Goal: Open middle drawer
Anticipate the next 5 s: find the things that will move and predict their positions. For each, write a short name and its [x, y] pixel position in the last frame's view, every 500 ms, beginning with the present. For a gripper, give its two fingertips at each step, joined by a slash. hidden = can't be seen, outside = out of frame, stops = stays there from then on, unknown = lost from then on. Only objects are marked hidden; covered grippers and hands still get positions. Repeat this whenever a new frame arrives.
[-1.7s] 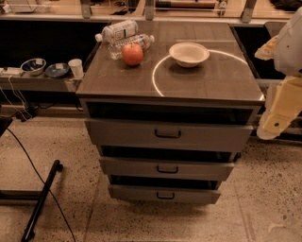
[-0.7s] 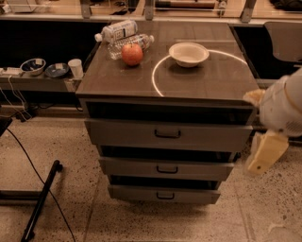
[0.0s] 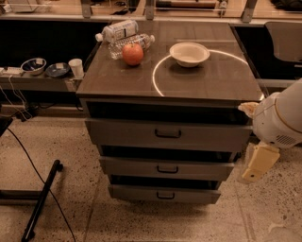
robot gripper: [239, 107]/[242, 181] [226, 133]/[229, 200] [212, 158]/[216, 219] [208, 158]/[210, 215] [204, 157]/[205, 210] [199, 159]/[199, 207] [195, 157]/[196, 201] [193, 156]/[193, 194] [193, 157]/[192, 191] [193, 160]/[193, 193] [195, 168]/[196, 203]

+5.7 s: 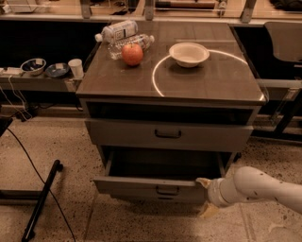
gray drawer with black handle: [166, 175] [166, 176] [166, 177] [166, 178] [166, 178] [166, 178] [166, 179] [166, 181] [166, 185] [166, 188] [166, 192]
robot gripper: [197, 180]/[200, 216] [195, 175]/[198, 212] [193, 170]/[196, 207] [189, 165]/[192, 196] [182, 172]/[183, 178] [177, 176]/[178, 180] [173, 179]/[174, 183] [171, 184]/[173, 187] [172, 191]/[173, 196] [175, 197]/[176, 202] [177, 203]/[179, 208]

